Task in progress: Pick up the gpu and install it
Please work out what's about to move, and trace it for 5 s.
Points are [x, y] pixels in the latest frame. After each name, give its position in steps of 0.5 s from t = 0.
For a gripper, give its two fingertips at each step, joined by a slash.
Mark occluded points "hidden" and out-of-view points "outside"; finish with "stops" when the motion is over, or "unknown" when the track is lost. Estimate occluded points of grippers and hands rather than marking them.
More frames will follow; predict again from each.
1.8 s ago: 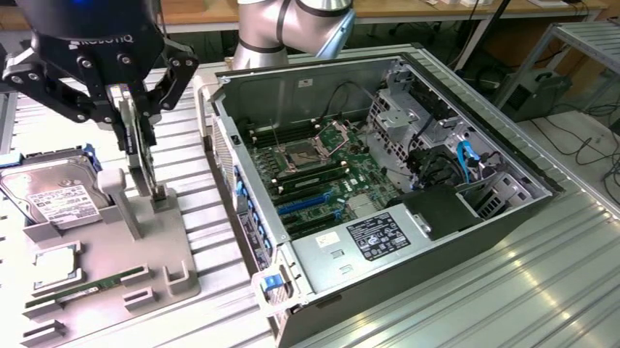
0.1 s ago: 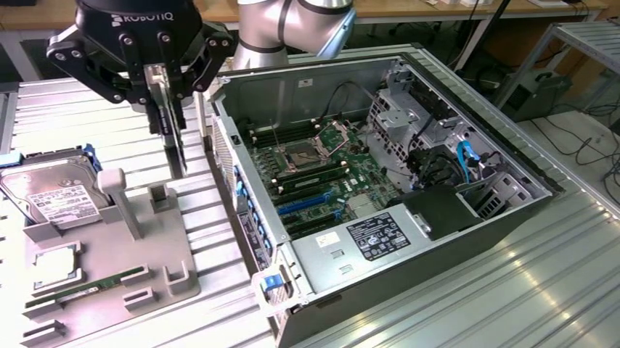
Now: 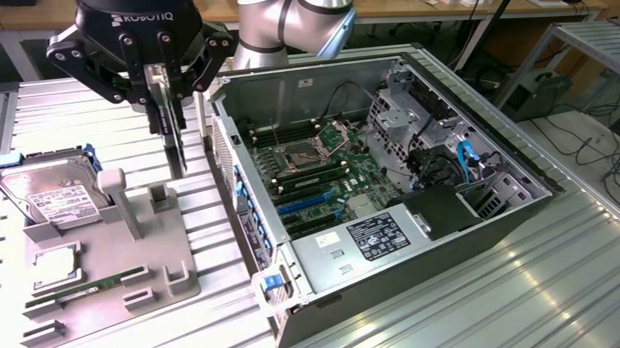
graphics card with black fan: [168, 124] [176, 122] [182, 121] [187, 120] [193, 119] [199, 118] [203, 117] [208, 116] [212, 115] [217, 115] [223, 114]
gripper: [179, 123]/[161, 126] [185, 122]/[167, 125] [192, 121]/[174, 124] [196, 120]/[179, 123] [202, 119]/[185, 122] [207, 118]/[189, 121] [211, 118]/[194, 121] [215, 117]/[198, 120] [219, 116]/[202, 119] [223, 116]/[207, 118] [228, 115]/[212, 117]

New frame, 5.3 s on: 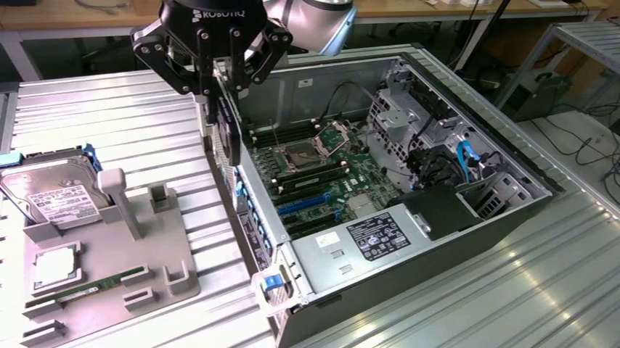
graphics card with black fan: [226, 113] [231, 112] [236, 111] [241, 110] [247, 109] [252, 109] [256, 108] [261, 106] [265, 105] [269, 105] [276, 104]
gripper: [231, 114]/[215, 117] [236, 113]/[219, 116] [240, 113]/[224, 115] [245, 112]/[230, 114] [251, 111]/[235, 113] [255, 110]/[240, 113] [259, 109]/[244, 112] [263, 109]/[248, 111] [268, 108]/[253, 110] [273, 107]/[258, 110] [280, 106]/[266, 108]

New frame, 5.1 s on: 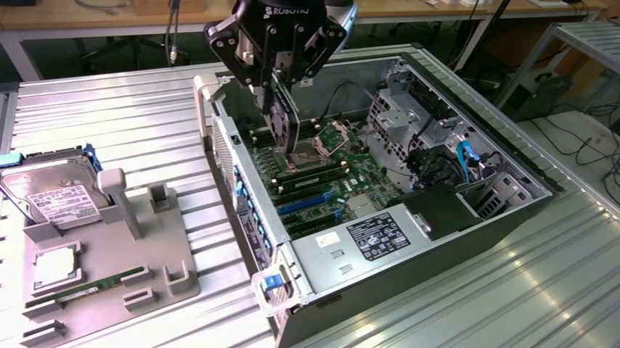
graphics card with black fan: [278, 103] [284, 102] [289, 101] [294, 100] [300, 99] [305, 98] [310, 97] [315, 96] [319, 95] [324, 94] [329, 93]
gripper: [281, 106]/[267, 108] [286, 105]/[272, 107] [291, 104]/[277, 106] [297, 103]/[283, 105] [303, 102]/[289, 104] [308, 101]/[295, 104] [313, 101]/[300, 103] [318, 100]/[305, 102] [323, 99]/[309, 101] [328, 98]/[315, 100] [334, 97]/[321, 99]

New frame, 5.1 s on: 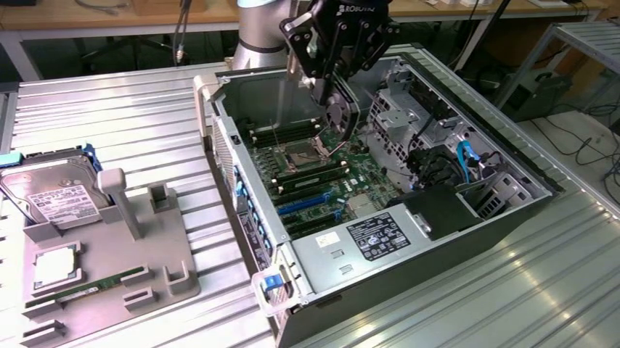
graphics card with black fan: [330, 93] [335, 92] [339, 91] [347, 90] [355, 89] [363, 87] [370, 86] stops
gripper: [335, 97]/[322, 99] [339, 96]/[327, 98] [344, 96]/[331, 98] [350, 95]/[338, 97] [358, 93]/[346, 95] [368, 92]/[356, 94] [377, 91]/[366, 93] stops

